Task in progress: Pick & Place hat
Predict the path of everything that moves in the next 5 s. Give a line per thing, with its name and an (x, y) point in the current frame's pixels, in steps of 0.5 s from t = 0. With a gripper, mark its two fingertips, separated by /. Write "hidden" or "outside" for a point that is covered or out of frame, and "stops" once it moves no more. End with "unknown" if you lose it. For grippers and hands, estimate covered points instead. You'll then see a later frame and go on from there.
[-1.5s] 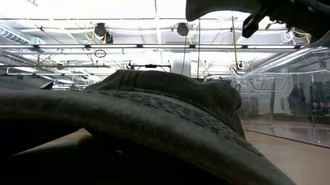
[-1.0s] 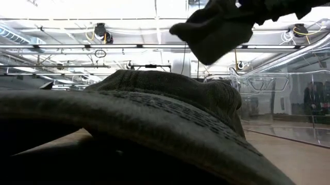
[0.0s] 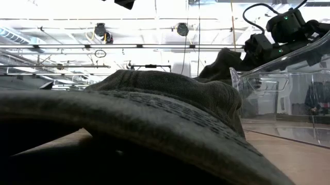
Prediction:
dark grey baseball cap: (227, 80) (228, 86) (228, 93) (228, 93) (228, 94) (227, 94) (226, 94) (226, 94) (228, 96) stops
robot's right gripper: (226, 76)/(227, 78) (225, 61)/(225, 68) (226, 49)/(228, 53) (231, 50)/(231, 50) (234, 87)/(234, 87) (228, 102)/(228, 102) (229, 110)/(229, 110) (228, 104)/(228, 104) (221, 66)/(221, 66) outside outside

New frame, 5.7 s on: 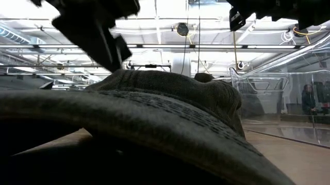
dark grey baseball cap: (147, 122) (147, 122) (150, 122) (151, 122) (172, 64) (179, 14) (181, 11) (180, 11) (184, 18) (203, 26) (225, 42)
robot's left gripper: (121, 75)/(110, 65) (146, 93)/(136, 71) (147, 122)/(131, 96) (147, 131)/(138, 122) (156, 38)/(155, 37) outside outside outside (170, 1)/outside (158, 3)/outside (144, 6)/outside
robot's right gripper: outside outside (223, 1)/(223, 1) (223, 2)/(223, 2) outside outside (227, 17)/(226, 20) (213, 14)/(210, 25) (209, 9)/(209, 9) (220, 22)/(220, 22) (245, 35)/(245, 35)

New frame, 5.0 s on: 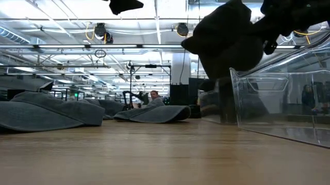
dark grey baseball cap: (225, 42) (226, 25) (230, 51) (226, 55) (227, 60) (230, 64) (231, 66) (232, 68) (233, 72) (232, 67) (233, 65)
clear plastic bin: (244, 100) (248, 100) (248, 100) (236, 100) (238, 100) (241, 101) stops
robot's left gripper: (144, 6)/outside (143, 9)/outside (142, 9)/outside (142, 9)/outside (142, 11)/outside (141, 13)/outside (141, 13)/outside (140, 14)/outside (140, 15)/outside stops
robot's right gripper: (245, 35)/(245, 35) (254, 19)/(254, 19) (252, 57)/(252, 57) (247, 55)/(247, 55) (246, 63)/(246, 63) (245, 66)/(245, 69) (242, 56)/(243, 65) (248, 61)/(252, 66) (249, 73)/(253, 76) (250, 52)/(253, 58) (258, 37)/(260, 45)

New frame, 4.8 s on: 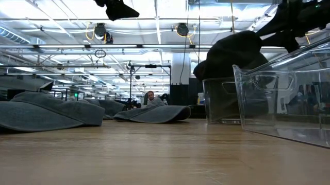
dark grey baseball cap: (235, 99) (235, 99) (235, 99) (235, 100) (239, 102) (239, 102) (241, 102) (247, 101) (250, 101) stops
dark grey baseball cap: (233, 64) (233, 68) (232, 73) (232, 77) (235, 84) (235, 84) (236, 83) (239, 80) stops
clear plastic bin: (241, 101) (241, 101) (241, 101) (241, 101) (244, 101) (244, 101) (247, 100) (254, 99) (258, 99) stops
robot's left gripper: (139, 15)/outside (139, 17)/outside (139, 17)/outside (143, 28)/(139, 13) (146, 35)/(142, 22) (146, 35)/(142, 21) (146, 35)/(142, 21) (146, 35)/(142, 21) (145, 36)/(142, 21) (143, 39)/(141, 21) (116, 70)/(122, 71)
robot's right gripper: (255, 39)/(257, 46) (256, 46)/(259, 52) (236, 23)/(235, 27) (237, 72)/(237, 72) (245, 87)/(245, 87) (228, 72)/(228, 72) (223, 89)/(223, 89) (243, 80)/(243, 80) (233, 55)/(233, 55) outside outside

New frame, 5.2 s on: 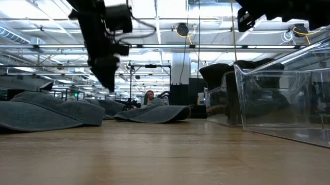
dark grey baseball cap: (102, 109) (102, 109) (102, 109) (102, 107) (119, 69) hidden hidden hidden hidden hidden hidden
robot's left gripper: (107, 88)/(112, 92) (92, 100)/(90, 115) (86, 102)/(86, 117) (85, 106)/(85, 107) (119, 48)/(119, 48) outside outside outside outside outside outside
robot's right gripper: outside (236, 4)/(236, 4) (236, 6)/(236, 6) (236, 6)/(236, 6) (236, 7)/(236, 7) (233, 4)/(233, 4) outside outside outside outside outside

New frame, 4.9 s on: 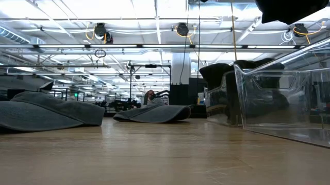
robot's left gripper: outside outside outside (181, 13)/(188, 3) outside outside outside outside outside outside outside
robot's right gripper: outside outside outside outside outside outside outside outside outside (206, 3)/(207, 9) outside/(220, 3)

